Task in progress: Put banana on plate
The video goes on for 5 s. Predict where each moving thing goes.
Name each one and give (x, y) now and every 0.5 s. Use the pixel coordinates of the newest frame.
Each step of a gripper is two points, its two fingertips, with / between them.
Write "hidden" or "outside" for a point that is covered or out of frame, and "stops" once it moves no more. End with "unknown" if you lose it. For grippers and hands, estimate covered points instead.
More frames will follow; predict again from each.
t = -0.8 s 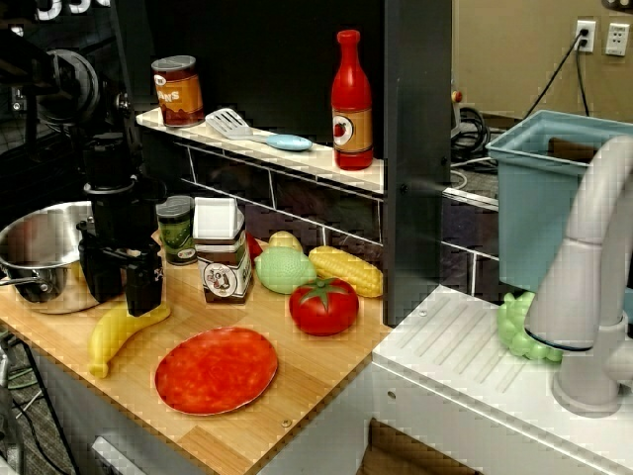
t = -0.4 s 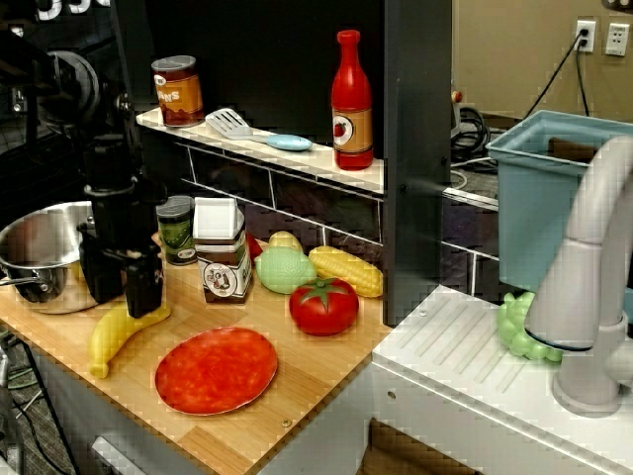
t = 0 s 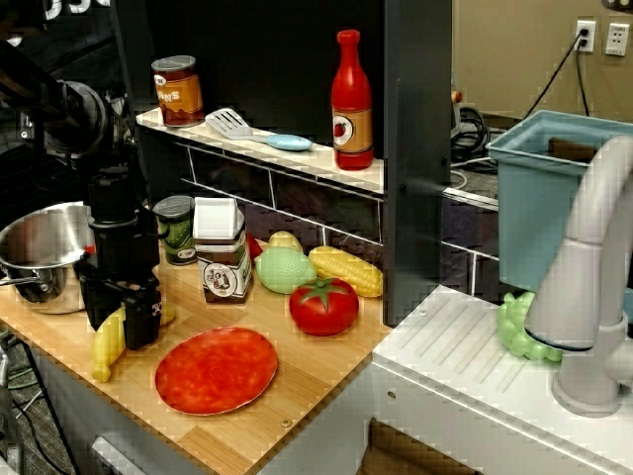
yellow toy banana: (123, 332) (124, 329) (128, 315) (137, 308) (141, 327) (148, 341) (169, 352) (191, 361) (204, 370) stops
black robot gripper: (103, 328)/(139, 346) (104, 328)/(137, 347) (107, 315)/(137, 334) (116, 308)/(147, 328) (121, 326)/(152, 347) (128, 339)/(159, 363) (148, 349)/(180, 375) (171, 361)/(205, 386) (184, 371)/(222, 397) stops

